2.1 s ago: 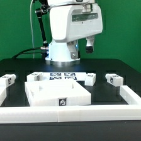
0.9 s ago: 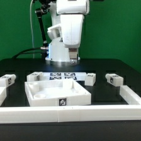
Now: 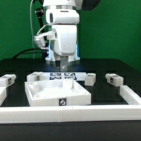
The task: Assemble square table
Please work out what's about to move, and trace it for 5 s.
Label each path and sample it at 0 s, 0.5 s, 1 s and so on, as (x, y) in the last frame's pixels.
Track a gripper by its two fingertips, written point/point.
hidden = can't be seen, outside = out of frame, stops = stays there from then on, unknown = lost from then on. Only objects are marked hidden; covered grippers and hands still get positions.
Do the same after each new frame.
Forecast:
white square tabletop: (56, 93) (56, 93) (56, 93) (56, 93) (54, 94) (57, 94) (68, 94) (84, 95) (93, 96) (100, 97) (100, 97)
gripper: (62, 70)/(58, 67) (57, 76)/(54, 71) (53, 87)/(50, 80) (54, 88)/(53, 84) (53, 86)/(53, 86) (54, 86)/(53, 86) (72, 87)/(72, 87) (88, 89)/(87, 88) (96, 90)/(96, 90) (98, 91)/(97, 90) (99, 94)/(95, 87)

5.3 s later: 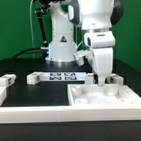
gripper: (101, 86)/(97, 80) (108, 75)/(105, 71) (105, 75)/(109, 71) (107, 74)/(119, 70) (111, 74)/(128, 71) (114, 76)/(130, 72) (115, 72)/(131, 70) (113, 73)/(129, 70) (111, 74)/(127, 71) (108, 73)/(124, 71) (107, 75)/(123, 72)

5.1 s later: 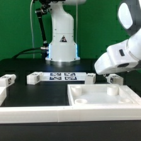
white table leg: (115, 80) (115, 80) (115, 80) (114, 80) (111, 74) (107, 64) (107, 62) (108, 62) (110, 62) (112, 62) (113, 62)
gripper: (108, 75)/(123, 73) (110, 80)/(125, 78) (109, 83)/(124, 80) (112, 82)/(121, 81) (113, 80)/(119, 79) (107, 66)/(115, 64) (107, 63)/(114, 61) (108, 57)/(116, 55) (108, 56)/(116, 54) (108, 55)/(117, 54) (110, 52)/(120, 51)

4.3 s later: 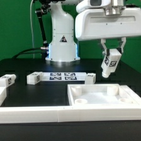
white table leg: (111, 62) (113, 62) (113, 62) (130, 66) (130, 71) (131, 76) (130, 80) (129, 83) (129, 86) (128, 87) (126, 88)
gripper: (109, 55)/(118, 54) (109, 53)/(119, 53) (111, 52)/(120, 52) (126, 55)/(136, 54) (125, 58)/(135, 58) (125, 65)/(135, 64) (128, 69)/(137, 68) (126, 72)/(135, 71) (125, 76)/(135, 75) (124, 78)/(134, 77) (123, 78)/(133, 77)

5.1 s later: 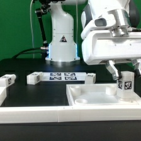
gripper: (120, 78)/(136, 77) (117, 79)/(138, 77) (117, 74)/(139, 73) (116, 79)/(137, 76) (117, 78)/(138, 73) (115, 80)/(137, 75) (114, 80)/(136, 75) (120, 79)/(133, 77) (121, 79)/(131, 77) (119, 79)/(131, 78) (119, 79)/(131, 79)

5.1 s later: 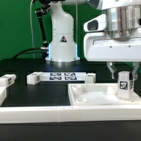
gripper: (119, 79)/(130, 79) (119, 79)/(128, 80) (115, 78)/(137, 80) (115, 79)/outside (117, 80)/outside (118, 82)/(137, 77) (123, 80)/(132, 78) (120, 80)/(132, 79) (120, 80)/(131, 80) (120, 79)/(129, 81) (116, 79)/(137, 82)

